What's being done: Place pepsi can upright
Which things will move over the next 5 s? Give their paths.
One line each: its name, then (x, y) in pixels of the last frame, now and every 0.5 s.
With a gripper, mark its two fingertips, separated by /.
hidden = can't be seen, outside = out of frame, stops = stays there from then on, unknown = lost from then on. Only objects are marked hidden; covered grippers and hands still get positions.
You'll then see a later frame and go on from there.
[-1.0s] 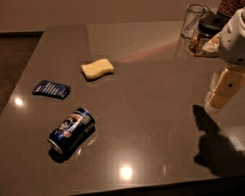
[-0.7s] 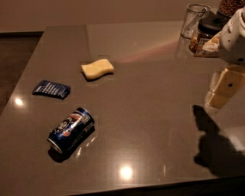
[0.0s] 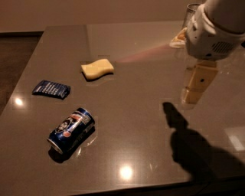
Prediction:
blue Pepsi can: (71, 131) (73, 132) (72, 131) (72, 131) (73, 132) (73, 132) (73, 132) (75, 131) (77, 130) (88, 107) (96, 94)
robot gripper with yellow fingers: (187, 106)/(171, 45) (161, 111)/(136, 50) (137, 122)/(102, 60) (120, 138)/(73, 80) (106, 152)/(51, 101) (101, 156)/(51, 110) (96, 160)/(51, 119) (87, 154)/(58, 123) (79, 147)/(66, 127) (88, 120)/(79, 102) (93, 104)/(88, 86)

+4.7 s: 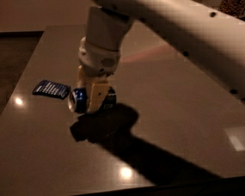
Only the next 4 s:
blue Pepsi can: (92, 100) (98, 91) (105, 82) (109, 77) (111, 81) (113, 85) (113, 88) (113, 89) (112, 91)
robot gripper with yellow fingers: (91, 111)/(83, 93) (94, 100)/(90, 83) (97, 88)/(97, 72) (99, 80)/(103, 66) (102, 83)/(106, 69) (104, 88)/(109, 73) (105, 91)/(109, 77) (105, 93)/(109, 79) (104, 95)/(109, 80)

